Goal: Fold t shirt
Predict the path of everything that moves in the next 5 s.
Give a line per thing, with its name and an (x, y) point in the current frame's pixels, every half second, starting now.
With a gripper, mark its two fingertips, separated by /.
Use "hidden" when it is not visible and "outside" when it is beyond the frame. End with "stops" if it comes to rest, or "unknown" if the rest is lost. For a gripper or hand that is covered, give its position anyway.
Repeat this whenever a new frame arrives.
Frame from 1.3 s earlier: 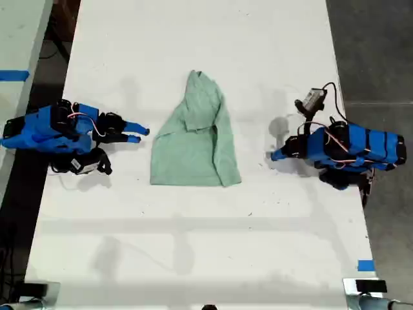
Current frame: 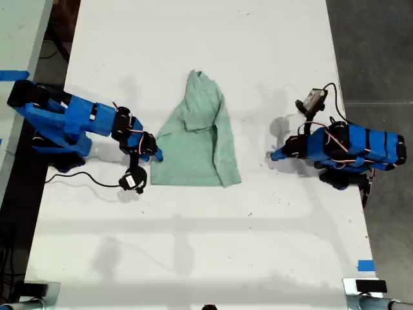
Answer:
green t-shirt: (197, 139) (204, 141) (212, 143) stops
robot's left gripper: (156, 159)/(163, 159) (161, 157)/(161, 157) (207, 158)/(208, 158) (216, 168)/(220, 170) (166, 127)/(166, 127) (145, 143)/(145, 143) stops

